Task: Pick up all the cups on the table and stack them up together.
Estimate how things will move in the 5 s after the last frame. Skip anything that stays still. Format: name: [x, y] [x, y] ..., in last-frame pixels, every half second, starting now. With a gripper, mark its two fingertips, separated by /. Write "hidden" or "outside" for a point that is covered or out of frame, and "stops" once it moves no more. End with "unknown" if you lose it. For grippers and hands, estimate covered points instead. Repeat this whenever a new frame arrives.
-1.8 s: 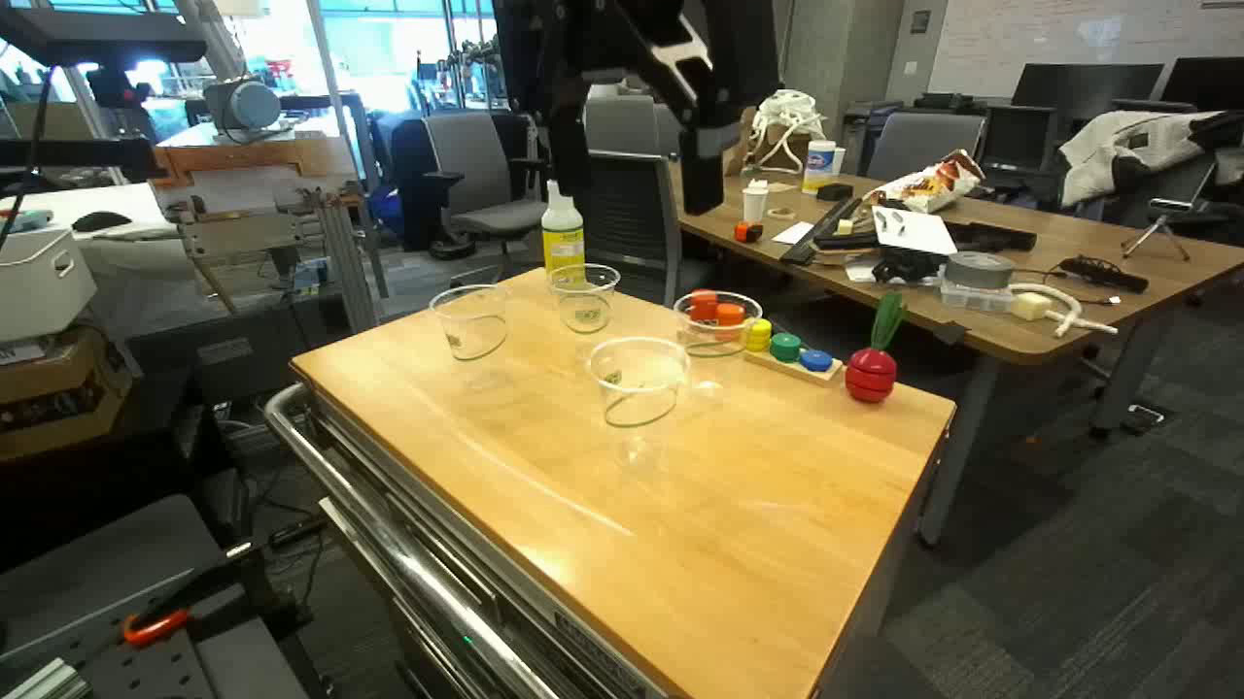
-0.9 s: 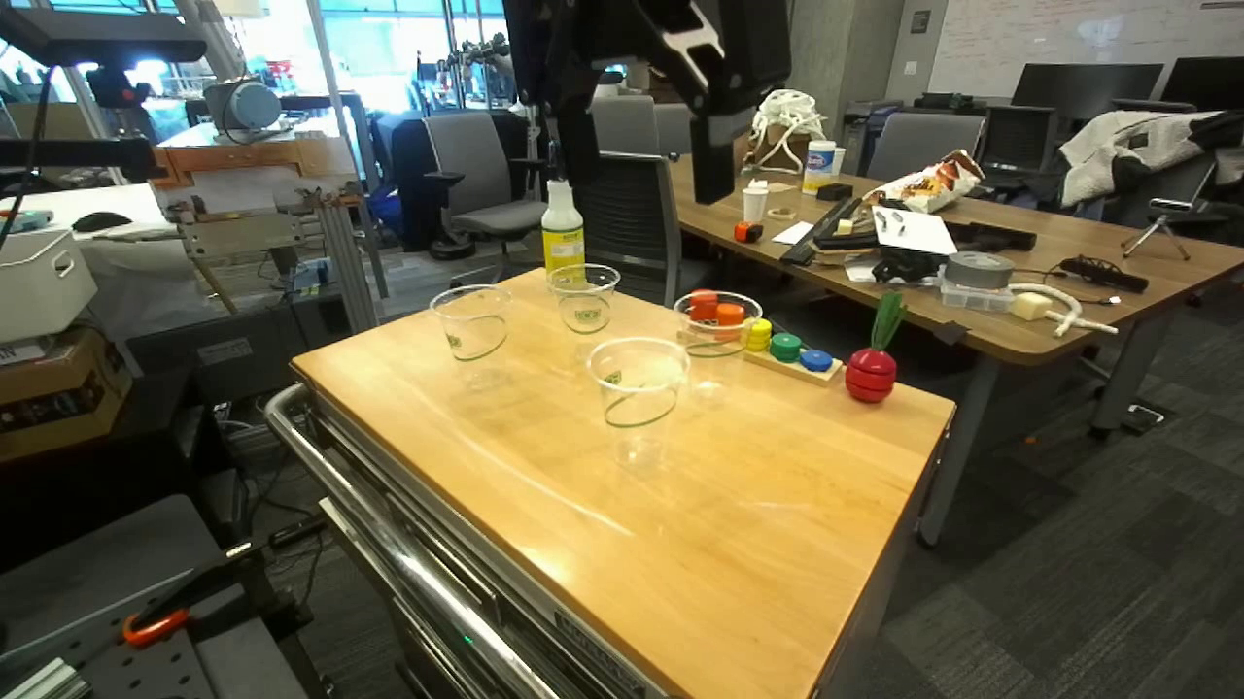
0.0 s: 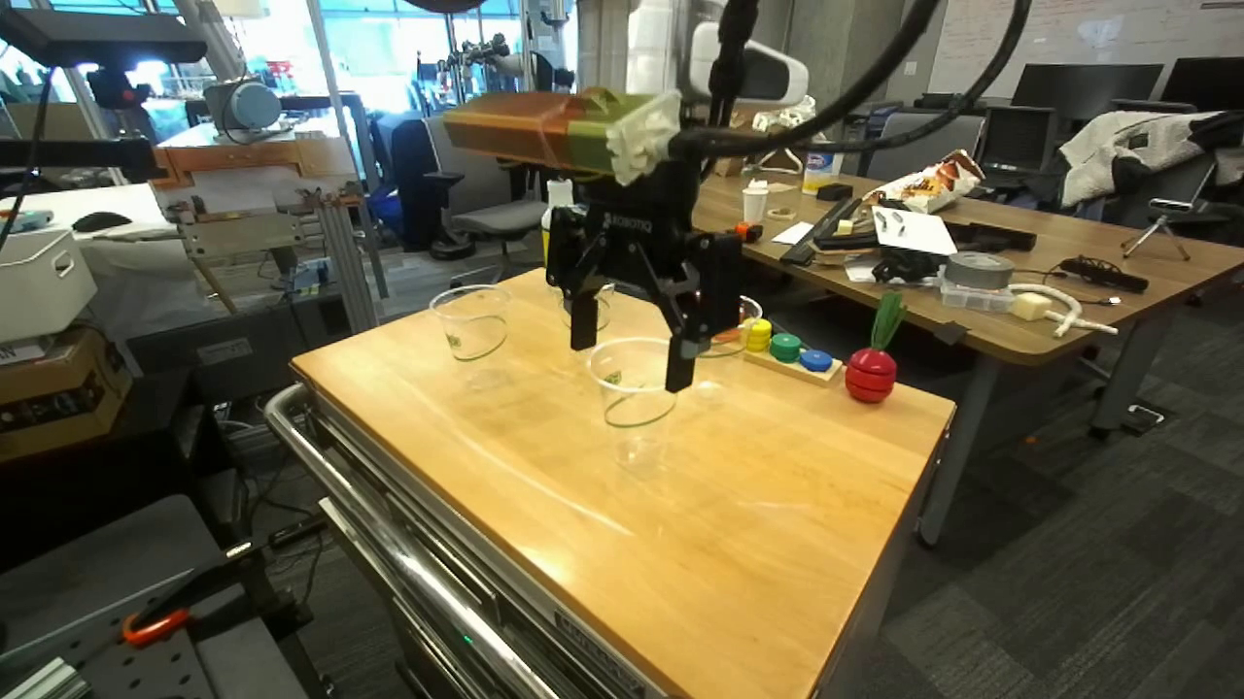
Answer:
clear plastic cup: [640, 404] [640, 404] [640, 404] [633, 406] [627, 394] [640, 327] [663, 227] [706, 262] [737, 254] [717, 284] [682, 289]
gripper: [678, 386]/[588, 350] [694, 415]/[615, 377] [715, 418]/[640, 383] [675, 438]/[648, 422] [666, 387]/[662, 385] [663, 303]/[659, 301] [694, 218]/[690, 216] [737, 254]/[733, 252] [768, 248]/[764, 246] [747, 282]/[743, 280] [709, 286]/[706, 284]

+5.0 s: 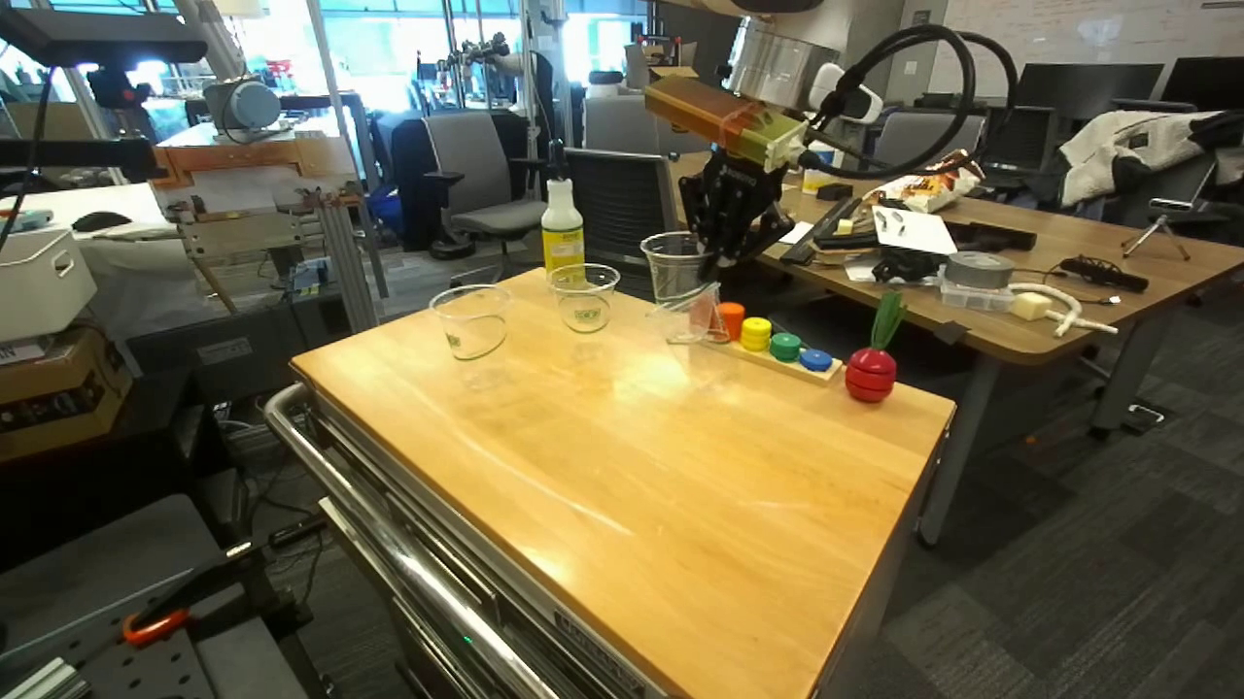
clear plastic cup: [682, 289] [699, 308] [717, 326] [733, 344] [733, 344] [733, 344] [729, 344] [726, 344] [725, 346] [692, 295] [651, 246]
clear plastic cup: [694, 336] [707, 341] [720, 347] [733, 351] [733, 351] [733, 351] [729, 351] [726, 351] [725, 353] [692, 303] [651, 255]
gripper: [709, 286]/[706, 284] [731, 289]/[727, 288] [763, 312]/[750, 309] [788, 303]/[727, 291] [797, 303]/[717, 287] [800, 328]/[719, 308] [796, 340]/[732, 318] [770, 340]/[750, 332] [764, 337]/[758, 334] [764, 324]/[759, 321] [688, 213]/[682, 211]

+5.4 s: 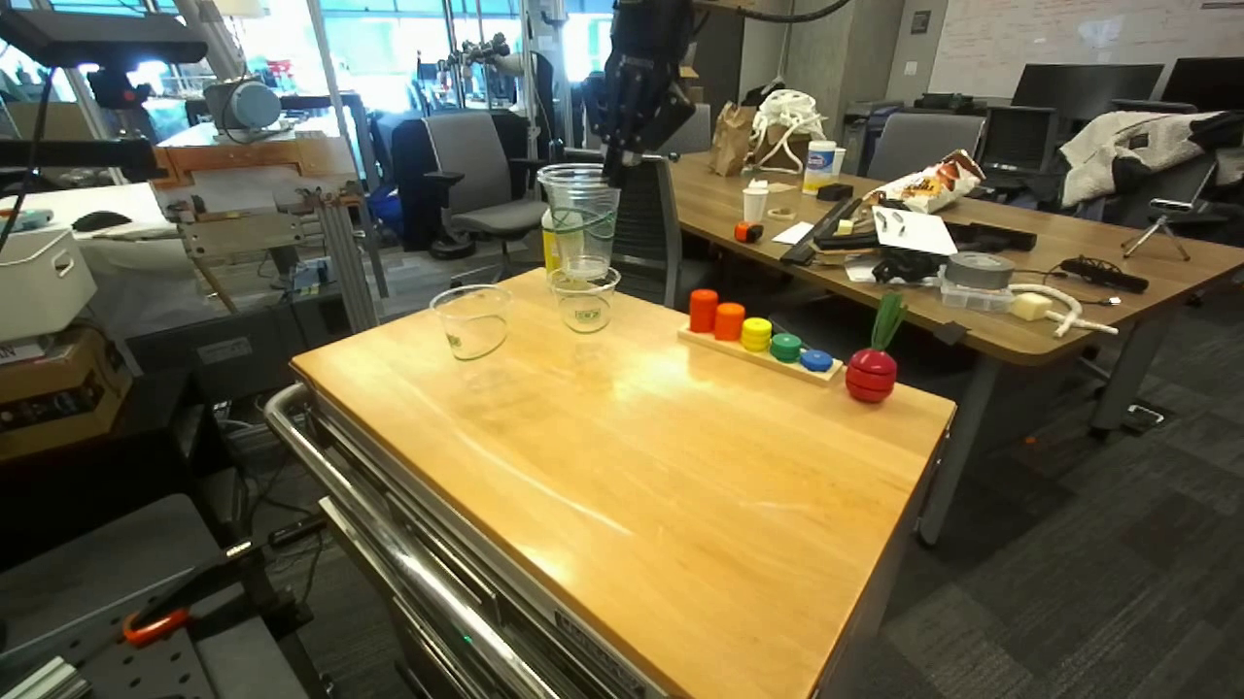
clear plastic cup: [581, 219] [562, 230] [567, 248] [577, 282] [585, 307] [585, 307] [585, 307] [585, 307] [589, 300] [569, 246] [505, 188]
clear plastic cup: [583, 227] [564, 238] [569, 256] [578, 288] [585, 313] [585, 313] [585, 313] [585, 313] [590, 305] [571, 253] [507, 196]
clear plastic cup: [585, 317] [584, 317] [583, 317] [584, 317] [585, 318] [585, 318] [585, 318] [585, 318] [591, 312] [574, 261] [510, 203]
gripper: [618, 190]/[613, 189] [594, 203]/[590, 202] [600, 220]/[595, 218] [617, 252]/[595, 245] [637, 254]/[579, 239] [636, 270]/[573, 252] [637, 286]/[576, 266] [627, 310]/[597, 299] [620, 300]/[615, 298] [611, 235]/[605, 234] [532, 155]/[526, 153]

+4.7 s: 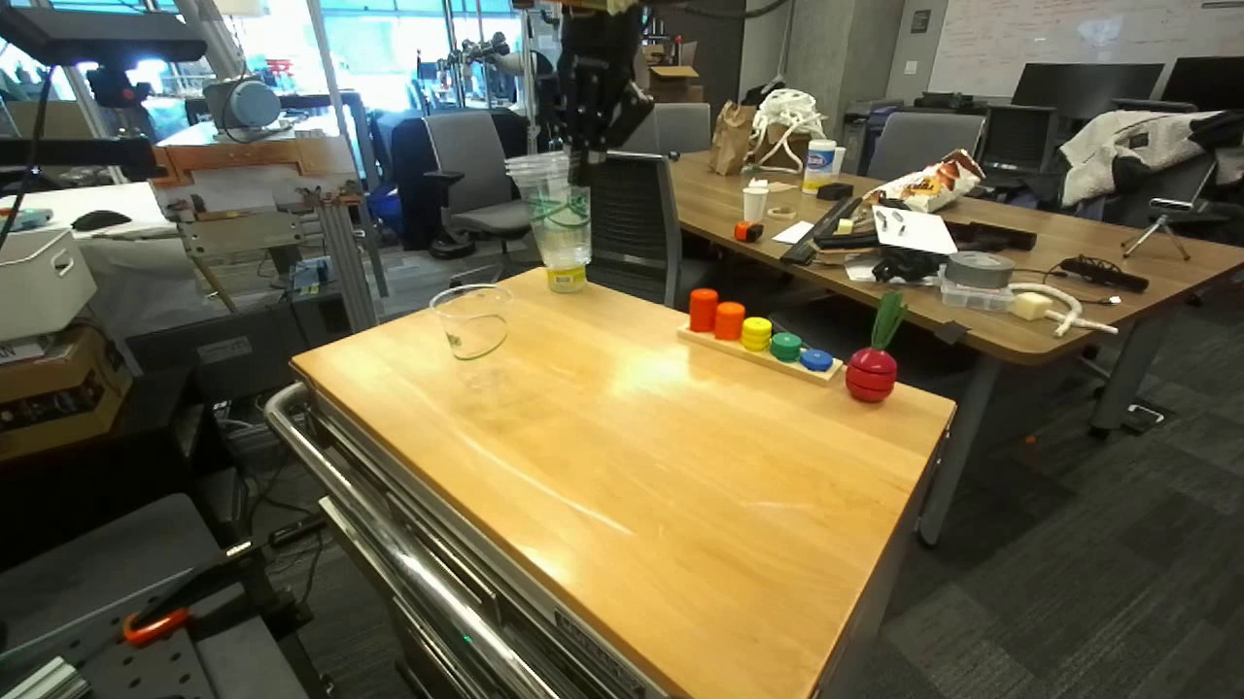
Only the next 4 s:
clear plastic cup: [552, 208] [469, 176] [451, 221] [459, 242] [459, 266] [465, 283] [490, 328] stops
clear plastic cup: [554, 216] [471, 184] [453, 229] [461, 250] [461, 272] [466, 289] [492, 332] stops
clear plastic cup: [558, 223] [473, 191] [455, 237] [463, 258] [463, 280] [468, 296] [492, 338] stops
gripper: [584, 187]/[577, 186] [504, 160]/[497, 157] [489, 214]/[483, 211] [496, 235]/[489, 232] [492, 262]/[486, 259] [494, 276]/[488, 273] [514, 274]/[473, 255] [576, 233]/[508, 216] [690, 178]/[622, 161]

